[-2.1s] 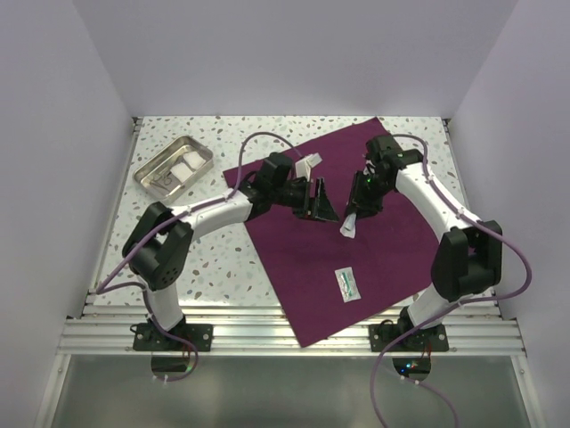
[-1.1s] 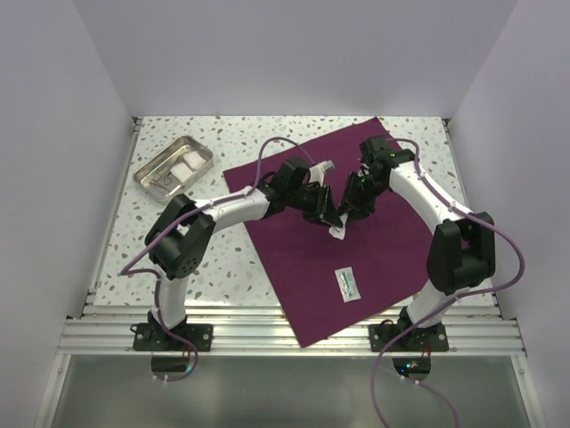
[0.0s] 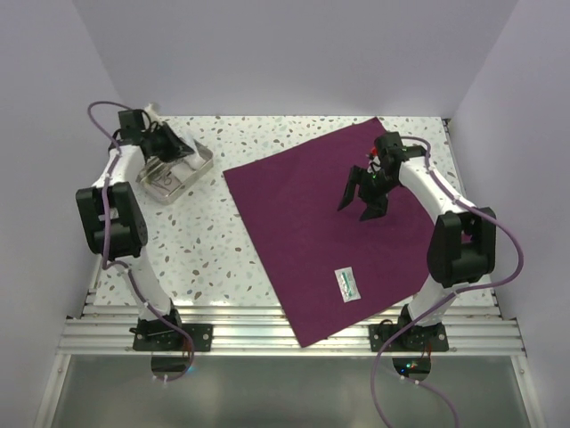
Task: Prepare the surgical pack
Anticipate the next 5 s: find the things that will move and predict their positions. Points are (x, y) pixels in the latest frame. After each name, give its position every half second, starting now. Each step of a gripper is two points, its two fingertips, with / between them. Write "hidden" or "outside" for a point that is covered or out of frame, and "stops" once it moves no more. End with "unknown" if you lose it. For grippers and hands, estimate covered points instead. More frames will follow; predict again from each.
white pouch: (190, 149) (181, 164) hidden hidden hidden (182, 169) (182, 169) hidden (182, 169) (182, 169) hidden
green and white suture packet: (347, 284) (347, 284) (347, 284) (347, 284) (347, 284) (347, 284) (346, 282) (333, 261) (300, 219) (296, 217) (277, 202)
robot's left gripper: (194, 152)/(194, 151) (184, 170)/(189, 166) (173, 175)/(185, 164) (208, 192)/(223, 183) (210, 208)/(225, 199) (215, 212)/(230, 204) (218, 214)/(233, 206) (245, 216)/(258, 211) (278, 228)/(291, 225) (288, 222)/(297, 220) (295, 219)/(295, 219)
robot's right gripper: (339, 209)/(359, 219) (336, 218)/(357, 227) (335, 244)/(359, 248) (339, 278)/(365, 277) (335, 285)/(358, 282) (339, 285)/(352, 283) (339, 283)/(352, 282) (326, 256)/(336, 255) (293, 216)/(303, 217) (290, 214)/(300, 215) (290, 209)/(308, 213)

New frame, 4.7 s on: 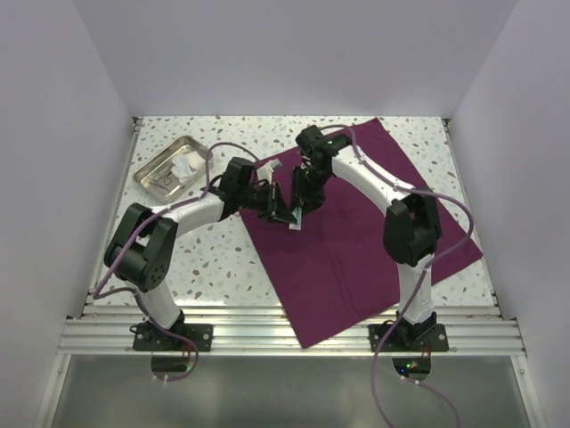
white pouch: (182, 169) hidden (182, 169) (182, 169) (182, 169) (182, 169) (182, 169) (182, 168) (185, 168) (223, 164) (292, 187)
green and white suture packet: (296, 217) (260, 187) (213, 166) (182, 155) (186, 171) (186, 171) (186, 171) (186, 173) (188, 178) (224, 179) (290, 202)
steel tray: (174, 169) (174, 169) (174, 169) (174, 169) (174, 169) (174, 169) (174, 169) (174, 169) (177, 172) (216, 167) (287, 186)
robot's left gripper: (295, 220)/(296, 220) (281, 203)/(281, 203) (209, 163)/(209, 163) (178, 153)/(178, 153) (167, 169)/(177, 159) (144, 165)/(159, 153) (135, 193)/(151, 180) (149, 199)/(154, 194) (152, 195)/(153, 195) (166, 181)/(166, 180) (260, 194)/(260, 194)
robot's right gripper: (290, 212)/(300, 214) (298, 200)/(320, 206) (336, 234)/(351, 237) (310, 258)/(322, 257) (311, 273)/(315, 272) (301, 280)/(305, 279) (297, 244)/(315, 241) (314, 240)/(333, 239) (319, 241)/(337, 240) (338, 225)/(356, 227) (361, 207)/(378, 213)

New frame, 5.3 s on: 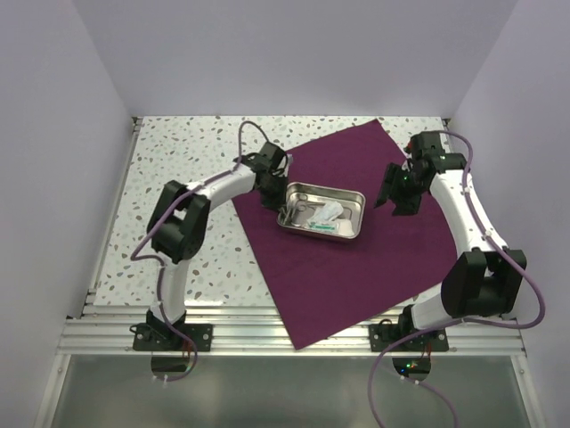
white pouch: (327, 213) (339, 217) (339, 217) (332, 216) (320, 216) (309, 215) (310, 215) (312, 215) (314, 216) stops
green and white suture packet: (323, 226) (334, 229) (334, 229) (327, 229) (315, 229) (305, 228) (306, 228) (308, 229) stops
steel tray: (322, 211) (333, 212) (333, 212) (326, 212) (313, 212) (303, 212) (303, 212) (305, 213) (307, 213) stops
purple cloth: (341, 230) (341, 230) (341, 230) (335, 229) (323, 228) (313, 226) stops
robot's left gripper: (285, 212)/(286, 212) (290, 207)/(304, 209) (258, 184)/(259, 184) (250, 199)/(250, 199) (212, 211)/(212, 211) (213, 196)/(214, 196) (248, 208)/(248, 208) (268, 210)/(268, 210) (271, 208)/(271, 208) (270, 208)/(273, 208) (248, 205)/(256, 203)
robot's right gripper: (375, 206)/(392, 213) (377, 221)/(393, 230) (385, 230)/(388, 232) (372, 234)/(374, 235) (353, 228)/(355, 229) (364, 215)/(372, 217) (345, 212)/(351, 214) (346, 217)/(352, 219) (348, 223)/(354, 225) (353, 222)/(361, 224) (358, 203)/(377, 206)

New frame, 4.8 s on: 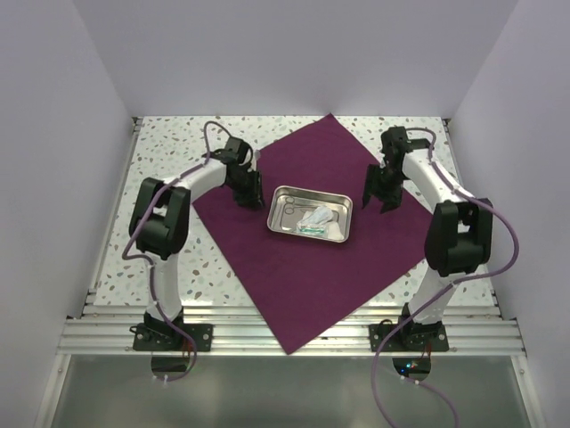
purple cloth: (313, 226) (313, 226) (313, 226) (313, 226) (314, 224) (315, 216) (318, 204) (320, 196) stops
robot's left gripper: (257, 208)/(264, 207) (243, 202)/(251, 200) (198, 204)/(207, 200) (188, 221)/(197, 217) (189, 226)/(198, 221) (191, 214)/(199, 210) (196, 196)/(205, 192) (191, 187)/(200, 182) (187, 186)/(197, 179) stops
robot's right gripper: (363, 207)/(380, 212) (319, 245)/(340, 237) (289, 352)/(300, 332) (286, 362)/(293, 349) (287, 344)/(287, 344) (297, 261)/(297, 261) (309, 186)/(309, 186) (319, 161)/(319, 161) (323, 156)/(323, 156) (324, 160)/(324, 160) (319, 172)/(319, 172)

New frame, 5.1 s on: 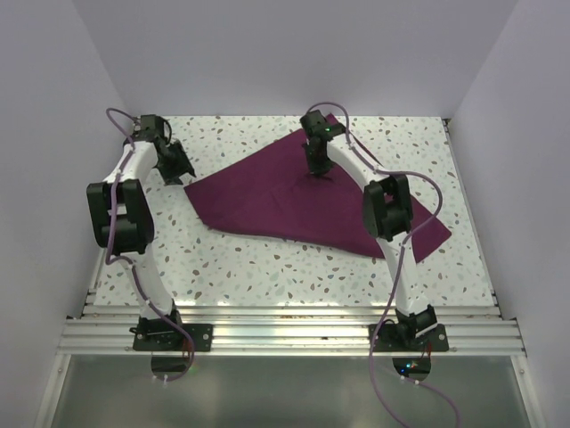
purple cloth: (320, 195) (320, 195) (320, 195) (321, 195) (327, 193) (335, 193) (340, 193) stops
robot's left gripper: (183, 182)/(195, 176) (182, 184)/(194, 177) (182, 194)/(194, 188) (196, 190)/(196, 190) (227, 152)/(227, 152) (250, 140)/(250, 140) (297, 149)/(297, 149) (322, 160)/(322, 160) (326, 167)/(326, 167) (330, 179)/(330, 179) (338, 191)/(338, 191)
robot's right gripper: (318, 175)/(318, 175) (319, 181)/(319, 181) (319, 181)/(319, 181) (319, 181)/(319, 181) (319, 182)/(319, 182) (318, 182)/(318, 182) (318, 183)/(318, 183) (316, 184)/(317, 184) (311, 185)/(313, 186) (314, 177)/(327, 185) (342, 177)/(358, 185)

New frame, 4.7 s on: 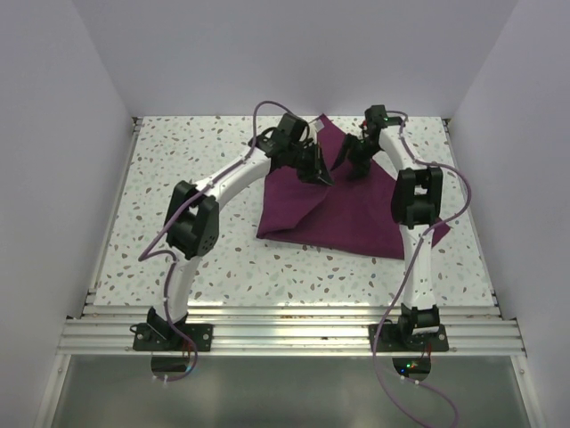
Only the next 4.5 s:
purple cloth: (339, 194) (340, 196) (341, 196) (341, 197) (341, 197) (341, 197) (341, 197) (341, 197) (337, 195) (326, 190)
robot's left gripper: (333, 184)/(333, 184) (340, 195)/(340, 195) (346, 202)/(346, 202) (345, 205)/(352, 203) (311, 173)/(320, 172) (270, 187)/(278, 187) (257, 188)/(265, 188) (257, 188)/(264, 188) (243, 187)/(251, 185) (247, 189)/(253, 188)
robot's right gripper: (331, 171)/(346, 180) (343, 181)/(359, 189) (343, 182)/(359, 190) (343, 182)/(359, 190) (357, 175)/(376, 184) (426, 211)/(445, 231) (434, 226)/(452, 242) (438, 233)/(445, 238) (433, 214)/(433, 214) (373, 173)/(373, 173)

